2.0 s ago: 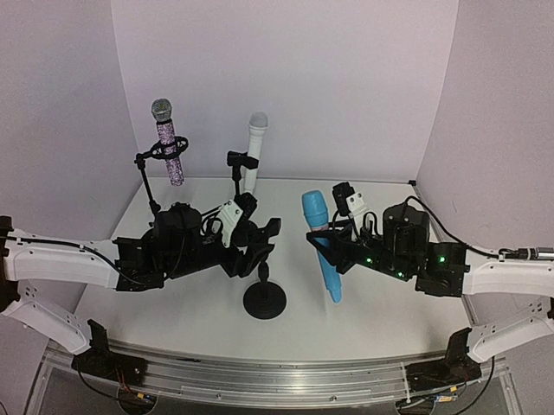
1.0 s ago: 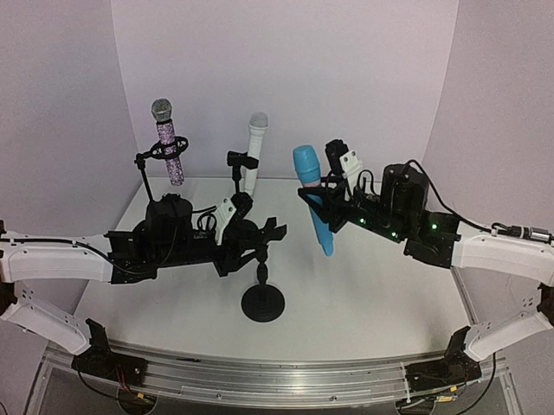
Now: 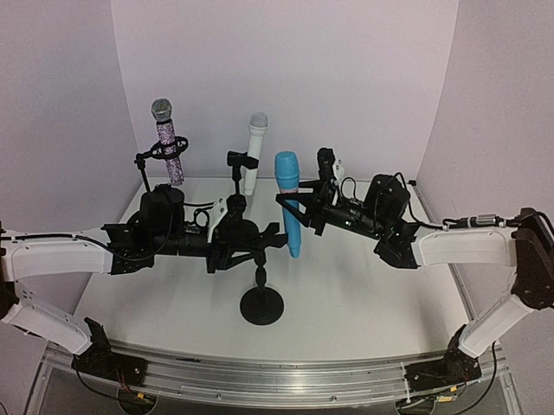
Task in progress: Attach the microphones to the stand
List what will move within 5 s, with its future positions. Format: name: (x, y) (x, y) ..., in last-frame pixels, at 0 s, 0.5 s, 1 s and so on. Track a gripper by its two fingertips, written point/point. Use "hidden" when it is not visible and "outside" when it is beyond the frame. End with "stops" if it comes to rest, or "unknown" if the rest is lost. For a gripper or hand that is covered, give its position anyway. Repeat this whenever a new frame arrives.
blue microphone: (290, 201) (287, 214) (286, 218) (279, 219) (277, 219) (275, 224) (278, 228) stops
robot's left gripper: (256, 237)/(260, 251) (258, 240)/(262, 254) (259, 240)/(262, 253) (257, 237)/(261, 250) (258, 238)/(261, 251) (257, 228)/(264, 255) (253, 219)/(262, 253) (246, 209)/(254, 250) (208, 179)/(222, 211) (174, 187)/(192, 215) (169, 189)/(186, 216)
robot's right gripper: (278, 197)/(283, 189) (274, 209)/(279, 202) (276, 211)/(281, 202) (265, 213)/(270, 205) (264, 216)/(271, 207) (260, 222)/(266, 213) (259, 235)/(269, 217) (288, 245)/(304, 216) (302, 294)/(316, 273) (253, 312)/(267, 297) (245, 288)/(263, 279)

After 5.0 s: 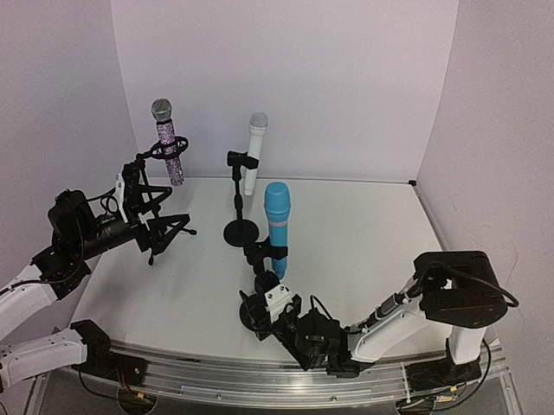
blue microphone: (278, 228) (278, 228) (276, 225) (276, 214) (337, 152) (332, 156) (336, 163) (341, 166) stops
black round-base microphone stand: (262, 291) (262, 291) (265, 286) (272, 274) (316, 205) (316, 208) (319, 214) stops
robot's left gripper: (169, 190)/(187, 216) (170, 190)/(186, 215) (171, 190)/(187, 215) (171, 190)/(187, 215) (171, 190)/(187, 215) (170, 193)/(188, 217) (170, 196)/(188, 219) (169, 195)/(187, 218) (168, 194)/(186, 218) (163, 213)/(184, 233) (132, 229)/(158, 236)
robot's right gripper: (242, 291)/(259, 280) (252, 285)/(270, 277) (253, 278)/(265, 272) (260, 265)/(267, 262) (314, 187)/(321, 187) (314, 192)/(321, 192) (318, 200)/(324, 200) (315, 202)/(330, 203) (305, 210)/(330, 210) (284, 254)/(317, 245) (339, 277)/(370, 273)

